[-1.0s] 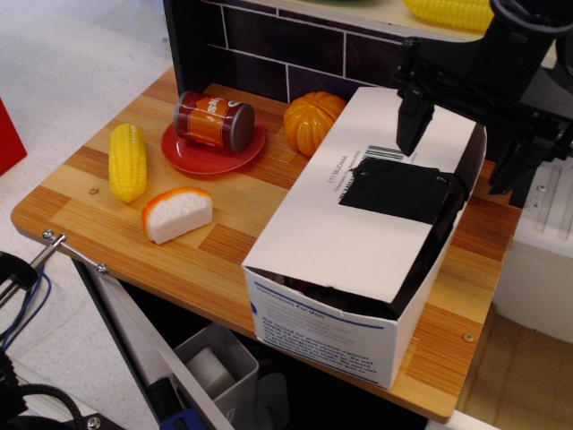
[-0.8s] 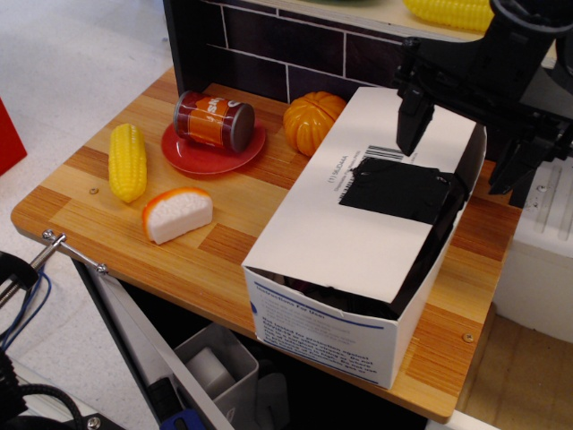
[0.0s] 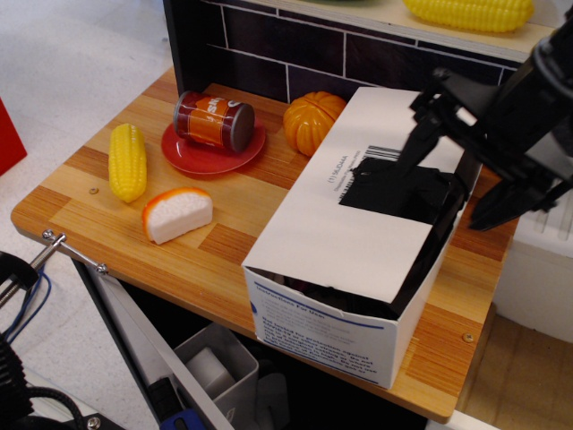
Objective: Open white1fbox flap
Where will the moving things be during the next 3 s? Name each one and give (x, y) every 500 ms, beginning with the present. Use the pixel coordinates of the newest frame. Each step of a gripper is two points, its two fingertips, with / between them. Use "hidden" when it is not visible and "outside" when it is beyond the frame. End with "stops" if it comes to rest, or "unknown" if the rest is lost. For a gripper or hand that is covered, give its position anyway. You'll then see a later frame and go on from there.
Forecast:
white box flap: (365, 194) (364, 192) (357, 183) (330, 157) (286, 150) (269, 131) (259, 121)
white cardboard box: (364, 236) (364, 236) (364, 236) (364, 236) (364, 236) (357, 234) (346, 231)
black robot gripper: (395, 176)/(472, 228) (355, 177)/(428, 236) (351, 148)/(417, 213) (312, 73)/(375, 144) (236, 47)/(295, 120) (192, 69)/(250, 131) (168, 79)/(230, 128)

